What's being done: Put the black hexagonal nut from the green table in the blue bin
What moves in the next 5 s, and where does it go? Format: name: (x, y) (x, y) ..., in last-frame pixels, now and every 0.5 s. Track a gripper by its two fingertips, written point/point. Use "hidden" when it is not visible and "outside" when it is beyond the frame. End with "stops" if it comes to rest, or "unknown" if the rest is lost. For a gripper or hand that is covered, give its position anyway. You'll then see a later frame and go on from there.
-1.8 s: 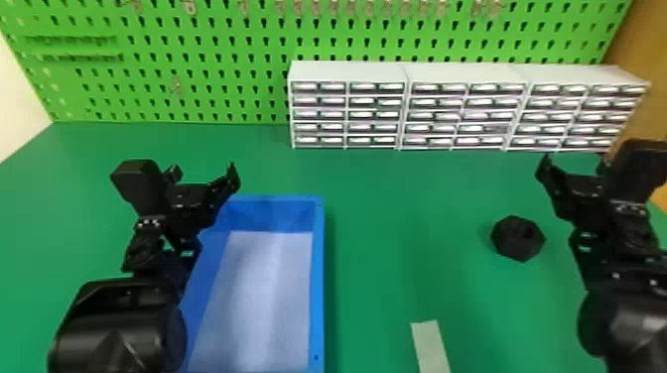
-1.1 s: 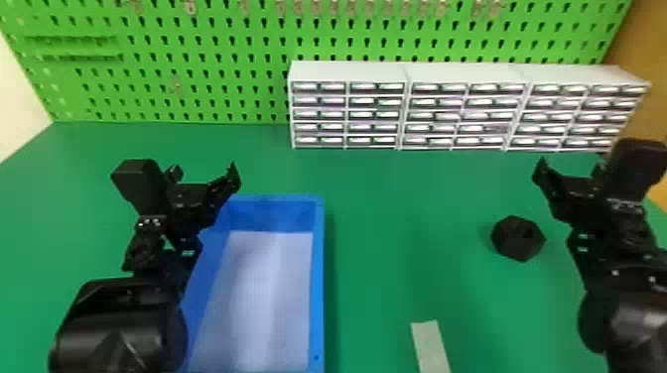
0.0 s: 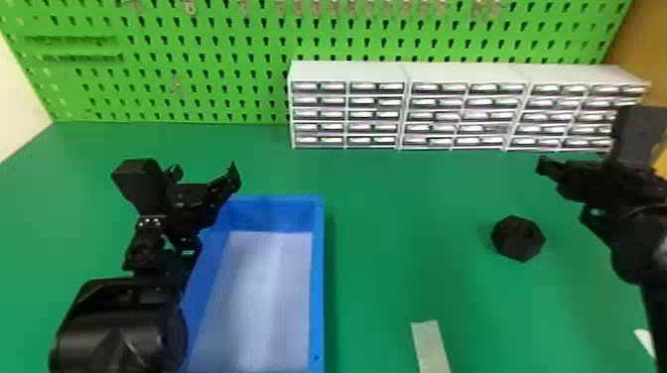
black hexagonal nut: (518, 239) (518, 239) (518, 239) (518, 239) (518, 239) (518, 239) (520, 240) (524, 242) (525, 242) (530, 244) (533, 241)
robot's right gripper: (546, 156)/(591, 161) (529, 168)/(570, 174) (514, 184)/(553, 188) (505, 198)/(542, 202) (497, 213)/(532, 216) (493, 220)/(527, 222) (500, 223)/(535, 227) (501, 217)/(534, 220) (498, 220)/(528, 225) (500, 228)/(528, 234) (513, 232)/(524, 234)

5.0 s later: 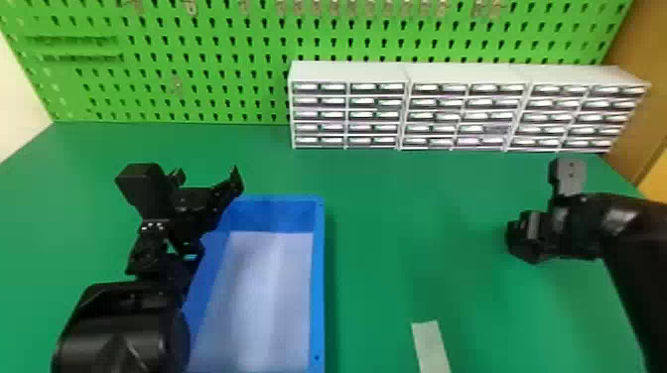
black hexagonal nut: (533, 241) (530, 239) (526, 232) (516, 206) (504, 170) (488, 137) (465, 113) (448, 93) (432, 93) (406, 105) (383, 118)
robot's right gripper: (513, 232)/(524, 234) (511, 232)/(521, 234) (507, 223)/(517, 225) (498, 200)/(509, 201) (484, 158)/(495, 158) (466, 126)/(476, 125) (443, 104)/(453, 103) (426, 83)/(437, 82) (408, 87)/(419, 85) (382, 100)/(393, 97) (356, 115)/(366, 112)

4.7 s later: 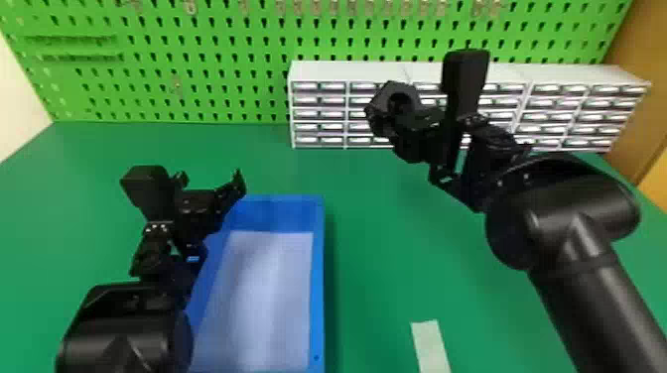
black hexagonal nut: (395, 109) (375, 123) (354, 136) (334, 153) (314, 169) (301, 183) (288, 197) (282, 206) (280, 216) (279, 219) (253, 266)
robot's right gripper: (370, 105)/(380, 102) (349, 120)/(359, 117) (331, 132)/(340, 129) (312, 145)/(321, 142) (292, 165)/(300, 161) (277, 182)/(286, 178) (266, 195)/(275, 191) (260, 203)/(268, 199) (257, 214)/(265, 210) (257, 217)/(268, 212) (253, 220)/(282, 204)

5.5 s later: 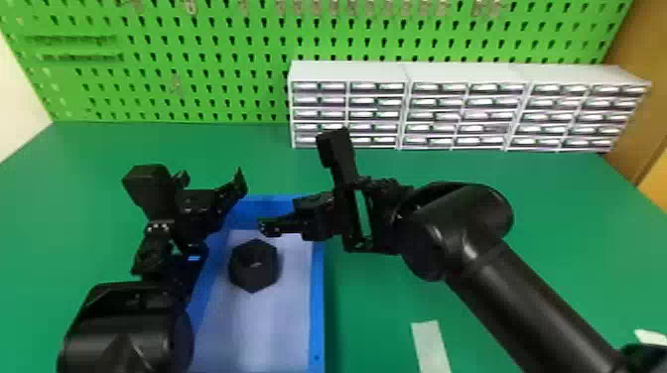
robot's right gripper: (258, 219)/(290, 202) (267, 207)/(299, 191) (284, 190)/(316, 177) (312, 174)/(344, 163) (343, 159)/(376, 151) (388, 144)/(422, 139) (423, 136)/(459, 133) (473, 139)/(511, 139) (504, 148)/(546, 148) (520, 150)/(565, 149) (531, 146)/(580, 142)

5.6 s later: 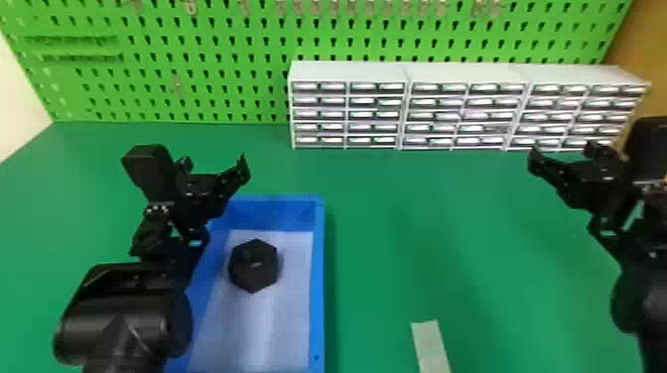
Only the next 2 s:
robot's left gripper: (197, 156)/(246, 155) (166, 146)/(217, 145) (151, 137)/(203, 135) (155, 141)/(206, 139) (156, 141)/(207, 139)
robot's right gripper: (534, 144)/(584, 140) (533, 146)/(583, 141) (529, 151)/(579, 146) (529, 152)/(580, 146) (525, 155)/(575, 149)

